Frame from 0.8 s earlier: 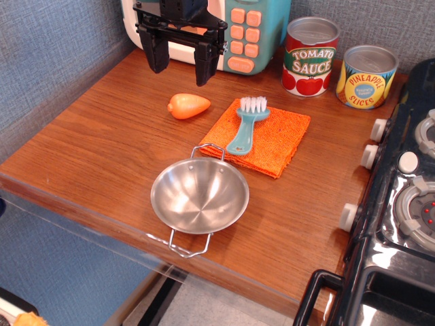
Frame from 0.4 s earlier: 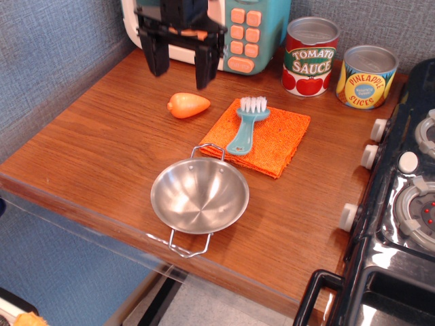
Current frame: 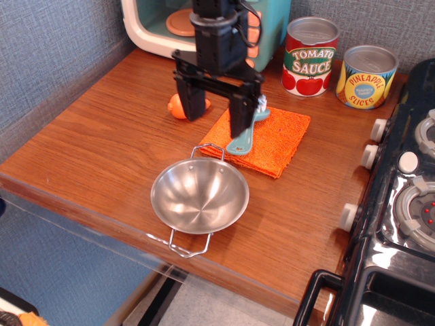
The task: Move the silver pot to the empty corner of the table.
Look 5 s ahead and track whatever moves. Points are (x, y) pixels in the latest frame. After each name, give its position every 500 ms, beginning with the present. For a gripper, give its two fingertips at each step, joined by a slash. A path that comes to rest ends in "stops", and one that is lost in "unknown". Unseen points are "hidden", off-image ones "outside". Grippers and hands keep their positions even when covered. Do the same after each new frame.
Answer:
silver pot: (200, 198) (200, 198) (199, 198) (200, 199) (203, 199) (208, 195) (209, 178) (162, 131) (90, 127) (60, 134) (62, 136)
black robot gripper: (194, 120)/(237, 137) (224, 169)/(268, 193) (236, 199)/(278, 229) (225, 202)/(266, 233) (223, 216)/(259, 242) (227, 222)/(248, 238) (232, 196)/(245, 206) (184, 136)/(196, 143) (108, 127)/(119, 133) (78, 135)/(90, 142) (86, 138)/(103, 146)

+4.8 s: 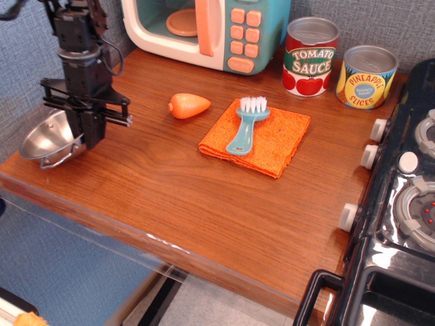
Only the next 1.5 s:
silver pot: (58, 136) (69, 137) (81, 139) (81, 139)
black robot gripper: (80, 141)/(91, 147) (95, 133)/(122, 143) (111, 124)/(153, 139) (118, 123)/(159, 139)

